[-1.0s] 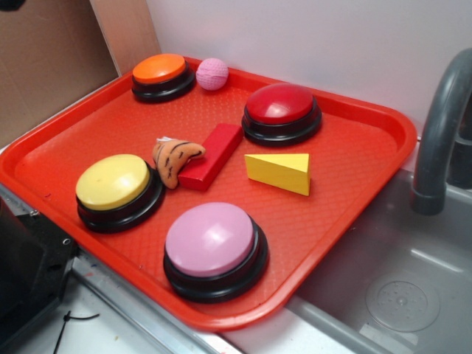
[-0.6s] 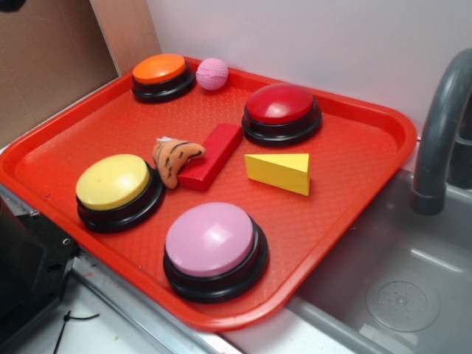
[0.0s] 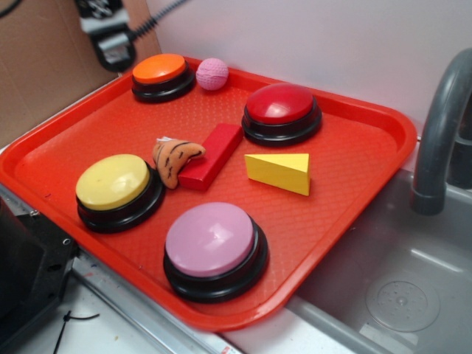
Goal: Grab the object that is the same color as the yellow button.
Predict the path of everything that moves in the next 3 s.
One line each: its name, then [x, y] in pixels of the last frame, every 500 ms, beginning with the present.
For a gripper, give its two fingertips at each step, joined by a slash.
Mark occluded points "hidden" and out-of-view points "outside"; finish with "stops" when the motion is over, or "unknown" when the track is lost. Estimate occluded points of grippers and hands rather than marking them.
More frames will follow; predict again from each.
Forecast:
yellow triangular block: [281, 171] [281, 171] [281, 171] [281, 171] [281, 171] [269, 159] [231, 125]
robot's right gripper: [117, 23]/[129, 58] [223, 68]/[220, 113] [277, 114]/[261, 153] [297, 140]/[277, 180] [308, 157]/[292, 193] [306, 165]/[297, 189] [211, 82]/[215, 102]

